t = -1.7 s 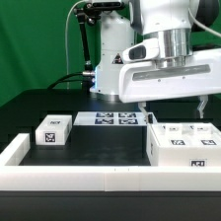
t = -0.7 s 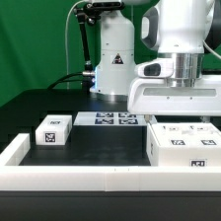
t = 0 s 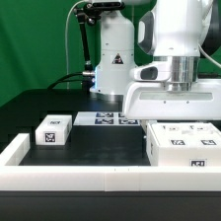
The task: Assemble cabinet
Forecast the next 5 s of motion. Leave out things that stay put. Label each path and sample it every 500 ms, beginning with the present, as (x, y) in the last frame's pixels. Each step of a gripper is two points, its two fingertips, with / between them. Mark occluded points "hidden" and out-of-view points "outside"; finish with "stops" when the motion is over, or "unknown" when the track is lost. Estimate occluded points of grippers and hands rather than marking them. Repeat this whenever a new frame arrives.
white cabinet body with doors: (188, 146) (188, 146) (187, 145) (187, 145) (187, 145) (188, 142) (188, 139) (187, 136) (187, 133) (186, 130) (185, 128)
gripper: (152, 142)/(191, 142) (152, 143)/(191, 143) (156, 146)/(196, 145) (160, 146)/(188, 146) (173, 146)/(175, 146) (175, 142)/(175, 142) (182, 126)/(182, 126) (180, 126)/(181, 126) (182, 116)/(182, 116) (178, 112)/(178, 112) (178, 101)/(179, 101)

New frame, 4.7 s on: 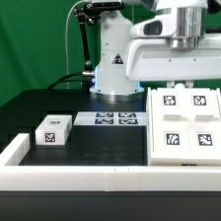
white cabinet body with doors: (186, 128) (185, 127) (185, 126) (184, 125) (183, 123) (182, 121) (180, 124) (178, 127) stops
gripper: (178, 101)/(179, 101) (176, 101)/(176, 101) (177, 91)/(177, 91) (175, 91)/(176, 91) (178, 86)/(178, 86) (178, 77)/(178, 77) (178, 80)/(178, 80) (188, 77)/(188, 77) (171, 78)/(198, 77) (161, 78)/(206, 77) (159, 87)/(202, 86)

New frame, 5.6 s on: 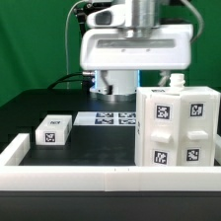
white cabinet top block: (54, 130) (54, 130) (54, 130) (54, 130) (54, 130) (54, 130) (54, 130) (52, 130) (59, 124) (88, 93) (122, 76)
gripper: (109, 95)/(151, 95) (77, 98)/(118, 100) (29, 101)/(68, 102) (24, 103)/(63, 104) (30, 116)/(68, 117) (31, 123)/(69, 125) (31, 125)/(69, 127) (38, 125)/(64, 126) (42, 118)/(68, 120) (72, 88)/(101, 89) (120, 60)/(153, 60)

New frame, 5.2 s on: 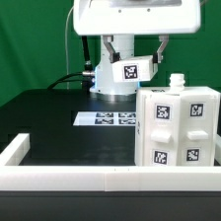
white cabinet body with doors: (177, 128) (179, 128) (179, 129) (175, 128) (173, 129) (174, 129) (176, 130) (185, 131) (190, 132) stops
white cabinet top block: (135, 69) (157, 66) (175, 65) (173, 74) (173, 75) (173, 75) (175, 75) (186, 75) (192, 75) stops
gripper: (118, 63)/(152, 63) (135, 60)/(170, 60) (159, 57)/(196, 58) (156, 68)/(193, 69) (153, 69)/(191, 69) (153, 69)/(191, 69) (157, 69)/(192, 69) (170, 71)/(193, 70) (183, 71)/(190, 70) (187, 54)/(198, 47) (179, 59)/(208, 52)

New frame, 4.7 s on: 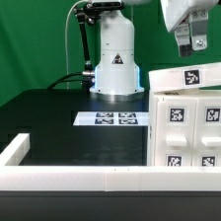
white cabinet top block: (192, 77) (192, 77) (192, 77) (192, 77) (192, 77) (192, 77) (192, 76) (192, 76) (193, 77) (197, 78) (198, 79)
gripper: (185, 56)/(198, 50) (175, 59)/(214, 52) (168, 60)/(219, 53) (166, 61)/(219, 55) (167, 61)/(210, 59) (188, 60)/(206, 62) (189, 70)/(202, 70) (187, 72)/(198, 72) (179, 72)/(208, 72) (177, 73)/(215, 73) (179, 74)/(217, 73)

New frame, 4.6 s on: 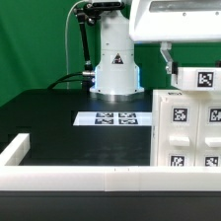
gripper: (178, 73)/(216, 73) (181, 74)/(217, 73) (193, 76)/(206, 73) (202, 75)/(197, 74) (204, 62)/(204, 56) (195, 62)/outside (187, 64)/outside (182, 63)/outside (183, 62)/outside (201, 65)/(219, 64) (202, 84)/(217, 80)

